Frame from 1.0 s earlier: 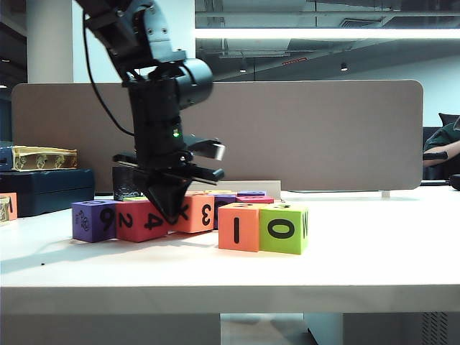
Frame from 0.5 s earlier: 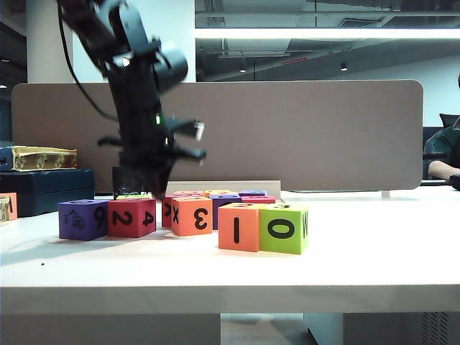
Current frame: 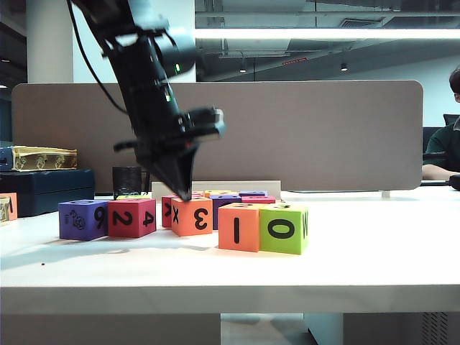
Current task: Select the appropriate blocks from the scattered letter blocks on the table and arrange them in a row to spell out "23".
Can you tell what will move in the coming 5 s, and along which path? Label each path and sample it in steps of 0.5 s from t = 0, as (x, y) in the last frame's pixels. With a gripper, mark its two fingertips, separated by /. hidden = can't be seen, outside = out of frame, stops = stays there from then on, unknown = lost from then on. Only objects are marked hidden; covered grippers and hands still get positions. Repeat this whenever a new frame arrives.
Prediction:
orange block with 1: (241, 227) (241, 227) (241, 227) (252, 229) (261, 230) stops
green block with 0: (283, 229) (283, 229) (283, 229) (294, 228) (303, 228) stops
robot's left gripper: (189, 203)/(189, 203) (199, 219)/(200, 219) (207, 215)/(207, 215) (228, 234)/(229, 234) (203, 241)/(204, 241) (186, 142)/(187, 142) (88, 42)/(89, 42) outside outside stops

